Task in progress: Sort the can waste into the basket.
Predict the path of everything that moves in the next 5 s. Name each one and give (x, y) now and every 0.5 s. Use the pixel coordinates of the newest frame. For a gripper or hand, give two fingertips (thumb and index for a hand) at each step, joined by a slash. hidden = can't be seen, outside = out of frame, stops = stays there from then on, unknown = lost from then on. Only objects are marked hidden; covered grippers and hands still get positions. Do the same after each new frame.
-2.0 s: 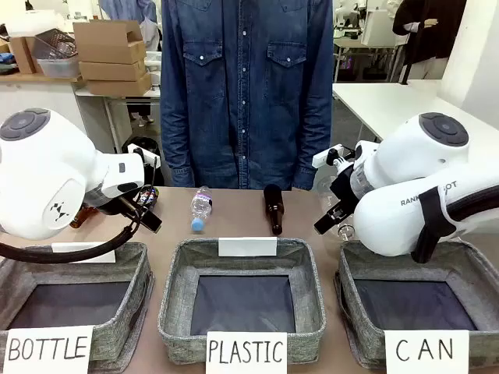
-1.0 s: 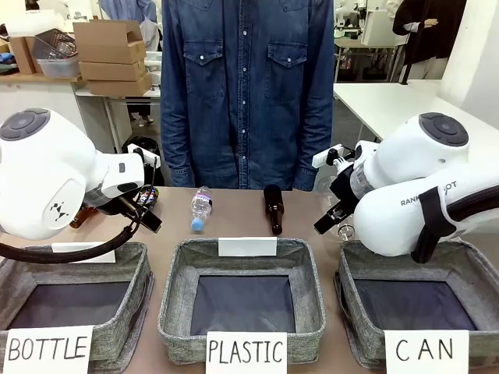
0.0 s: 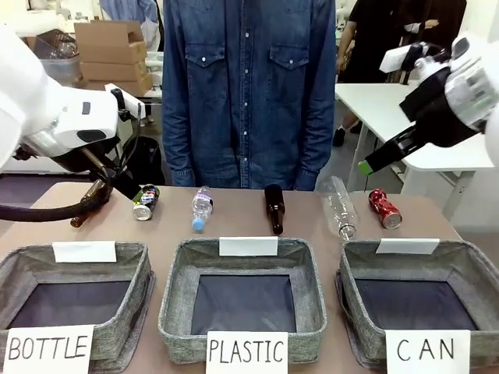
dark brown glass bottle: (274, 208) (274, 208) (274, 208) (269, 202) (263, 191) (256, 180) (253, 129) (252, 69) (223, 76) (151, 185) (79, 295)
hand on the left: outside outside outside outside outside outside outside outside (218, 69)/(226, 86) (157, 175)/(146, 198) (96, 281)/(66, 309)
hand on the right: outside outside outside outside outside (246, 162)/(259, 182) (254, 115)/(255, 138) (263, 56)/(251, 84) (273, 49)/(256, 75) (282, 118)/(276, 134) (292, 187)/(296, 192)
robot's left gripper: (133, 196)/(105, 172) (130, 186)/(111, 176) (22, 120)/(54, 136) outside/(41, 132) outside/(35, 128) (43, 95)/(64, 121) (124, 111)/(115, 134) (103, 99)/(95, 124) (1, 83)/(10, 118) (35, 90)/(37, 121) outside
robot's right gripper: (394, 150)/(362, 167) (411, 175)/(386, 171) (456, 139)/(462, 90) (452, 142)/(459, 91) (459, 140)/(467, 88) stops

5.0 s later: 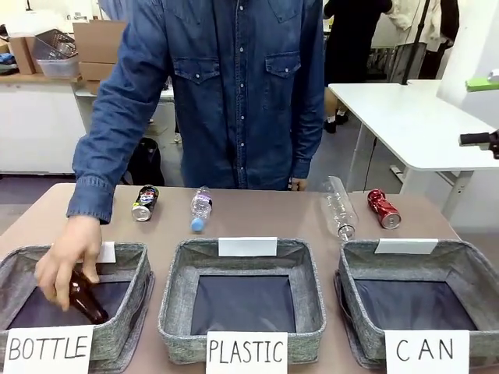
dark brown glass bottle: (79, 295) (68, 297) stops
black and yellow can: (145, 203) (145, 203) (145, 203) (145, 203) (145, 203) (145, 203) (145, 203) (145, 201) (124, 183) (91, 154) (47, 162)
small plastic bottle with blue cap: (201, 209) (201, 209) (201, 209) (201, 209) (201, 209) (201, 209) (201, 209) (216, 178) (228, 113) (237, 30) (236, 41)
hand on the left: (96, 281)/(66, 309) (123, 208)/(92, 222) (183, 182)/(171, 185) outside outside (205, 185)/(197, 188) (217, 196)/(204, 203) (229, 169)/(211, 183) (229, 108)/(222, 116) (220, 30)/(235, 25) (218, 37)/(234, 36)
robot's left gripper: outside outside outside (98, 103)/(84, 129) (153, 167)/(129, 180) (159, 196)/(132, 206) (155, 208)/(142, 212) (152, 205)/(145, 207) (148, 195)/(137, 198) (107, 159)/(97, 160) (65, 168)/(60, 167)

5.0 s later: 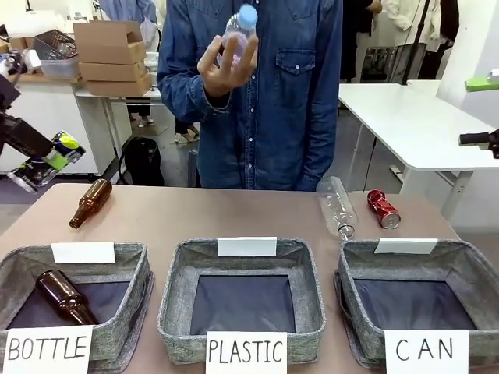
black and yellow can: (47, 162) (66, 159) (12, 149) (17, 166) (89, 171) (103, 156) (314, 196) (402, 242) (408, 240) (409, 259) (439, 324)
small plastic bottle with blue cap: (236, 41) (240, 251) (236, 304) (232, 303) (228, 300) stops
large clear plastic bottle: (338, 206) (338, 206) (338, 206) (338, 206) (338, 206) (338, 206) (338, 206) (338, 206) (338, 206) (338, 207) (334, 189)
hand on the left: (218, 37)/(234, 36) (253, 242)/(232, 270) (254, 296)/(243, 314) (244, 272)/(231, 283) (224, 159)/(211, 165) outside outside outside outside outside outside
robot's left gripper: (65, 168)/(60, 167) (81, 165)/(76, 164) (0, 160)/outside (19, 179)/(20, 170) (94, 179)/(95, 170) (127, 168)/(125, 158) (324, 207)/(318, 195) (415, 254)/(405, 242) (425, 251)/(415, 240) (424, 250)/(407, 230) (423, 249)/(399, 221)
robot's right gripper: (459, 139)/(466, 87) (459, 139)/(467, 87) (459, 139)/(467, 87) (459, 139)/(467, 87) (459, 139)/(467, 87) (459, 139)/(467, 87) outside outside outside stops

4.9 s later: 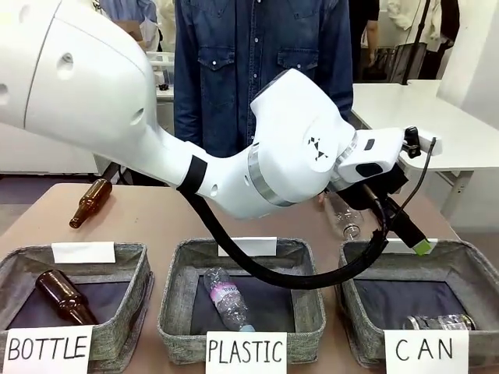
small plastic bottle with blue cap: (228, 300) (228, 300) (228, 300) (228, 300) (228, 300) (225, 299) (220, 298) (205, 295) stops
large clear plastic bottle: (342, 207) (302, 117) (263, 26) (261, 37) (259, 213) (254, 267) (251, 297) stops
hand on the right: (320, 203)/(343, 206) (301, 118)/(300, 124) (281, 34)/(257, 43) (281, 38)/(260, 53) (255, 187)/(287, 221) (253, 246)/(278, 271) (259, 267)/(278, 290) (275, 179)/(275, 190) (288, 182)/(290, 188) outside outside
robot's left gripper: (425, 249)/(401, 222) (373, 239)/(354, 214) (200, 188)/(189, 177) (56, 97)/(46, 131) (6, 43)/(18, 99) (25, 54)/(30, 105) stops
robot's right gripper: outside outside outside (458, 135)/(454, 79) (429, 130)/(427, 69) (435, 130)/(434, 69) (435, 130)/(435, 69) (425, 156)/(401, 114) outside/(449, 160) (478, 174)/(431, 162) (427, 188)/(391, 184)

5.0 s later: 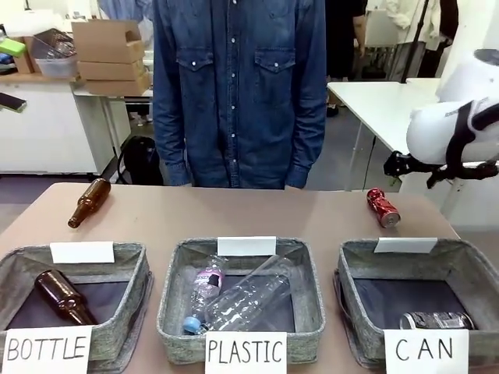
dark brown glass bottle: (66, 298) (66, 298) (66, 298) (66, 298) (66, 298) (66, 298) (66, 298) (68, 297) (79, 293) (74, 296) (74, 296)
amber glass bottle: (92, 202) (92, 202) (149, 187) (227, 130) (246, 66) (206, 107) (94, 237) (41, 303) (42, 309) (35, 306) (35, 306)
crushed red can: (384, 208) (384, 208) (384, 208) (384, 208) (384, 209) (386, 205) (387, 202) (390, 198) (402, 181) (431, 195) (417, 213)
hand on the left: outside (109, 187)/(79, 185) (162, 176)/(136, 188) (229, 118)/(224, 136) (235, 60)/(249, 68) (198, 93)/(203, 113) (107, 218)/(84, 245) (57, 279)/(34, 311) (46, 284)/(23, 309) (189, 164)/(182, 172) outside
robot's left gripper: (23, 54)/(28, 105) (22, 53)/(27, 105) (22, 53)/(27, 105) (22, 53)/(27, 105) (22, 53)/(27, 105) (22, 53)/(27, 105) outside outside outside outside outside
robot's right gripper: (427, 188)/(391, 184) (423, 195)/(389, 190) (397, 200)/(366, 199) (397, 213)/(368, 211) (381, 215)/(378, 215) (384, 215)/(374, 215) (379, 215)/(379, 215) (380, 215)/(379, 215) (391, 199)/(390, 199) (415, 212)/(415, 212) (402, 236)/(402, 236)

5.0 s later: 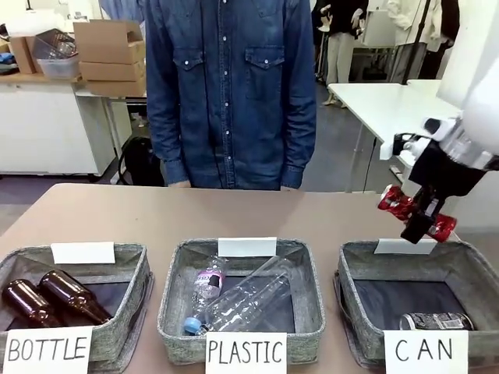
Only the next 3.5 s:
crushed red can: (417, 213) (421, 229) (423, 244) (419, 250) (408, 284) (403, 300) stops
robot's left gripper: outside (84, 181)/(103, 218) (114, 208)/(121, 239) stops
robot's right gripper: (402, 236)/(402, 236) (410, 266)/(410, 266) (411, 265)/(411, 266) (411, 261)/(411, 268) (413, 253)/(413, 271) (406, 246)/(402, 262) (388, 222)/(382, 198) (377, 213)/(374, 182)

